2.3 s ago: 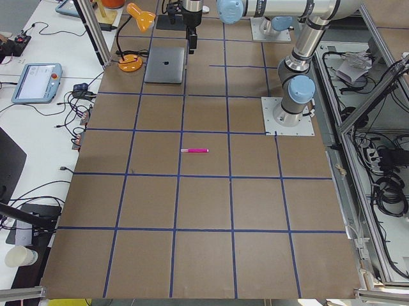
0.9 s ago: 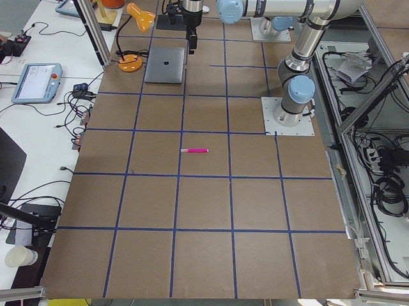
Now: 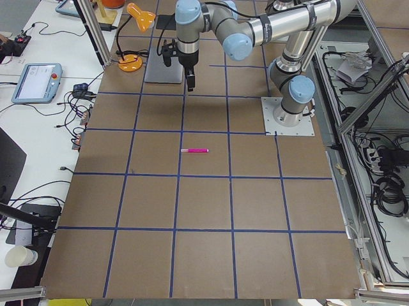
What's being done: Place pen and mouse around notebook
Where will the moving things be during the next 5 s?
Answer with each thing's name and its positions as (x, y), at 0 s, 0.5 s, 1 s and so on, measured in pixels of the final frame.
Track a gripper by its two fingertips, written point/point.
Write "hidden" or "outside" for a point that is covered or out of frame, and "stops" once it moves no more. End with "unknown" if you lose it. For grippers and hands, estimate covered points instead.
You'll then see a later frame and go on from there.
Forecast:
pink pen: (195, 150) (195, 150) (195, 150) (195, 150) (195, 150) (192, 148) (190, 145) (187, 136) (184, 120) (182, 99) (185, 84)
white computer mouse: hidden (201, 9) (201, 9) (201, 9) (201, 9) (201, 9) (201, 9) (201, 9) (197, 9) (189, 9) (183, 13)
right gripper: (190, 91)/(192, 87) (194, 134)/(195, 129) (191, 151)/(191, 146) (192, 154)/(192, 148) (193, 156)/(193, 150) (191, 152)/(191, 147) (188, 147)/(188, 144) (186, 138)/(186, 135) (185, 121)/(184, 118) (185, 100)/(183, 98) (188, 84)/(186, 82)
left gripper: outside outside outside outside (203, 10)/(203, 5) (204, 11)/(203, 6) (204, 12)/(204, 7) (204, 12)/(204, 7) (200, 13)/(200, 7) (192, 14)/(191, 8) (186, 17)/(185, 11)

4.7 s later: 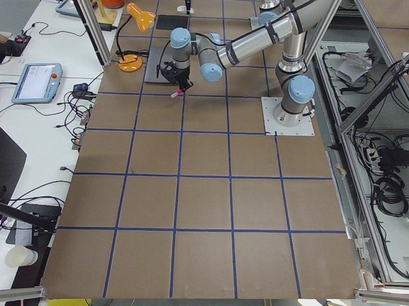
pink pen: (181, 91) (189, 79) (196, 67) (199, 62) (199, 64) stops
white computer mouse: (185, 10) (182, 15) (178, 21) stops
right gripper: (185, 91)/(182, 89) (191, 79)/(188, 77) (198, 66)/(195, 66) (201, 61)/(197, 61) (202, 63)/(196, 62) (204, 64)/(195, 63) (207, 63)/(200, 60) (209, 61)/(206, 57) (209, 60)/(209, 55) (197, 61)/(197, 55) (197, 60)/(197, 55)
left gripper: (189, 14)/(188, 8) (184, 19)/(183, 13) (180, 24)/(179, 18) (178, 26)/(177, 20) outside outside outside outside outside outside outside

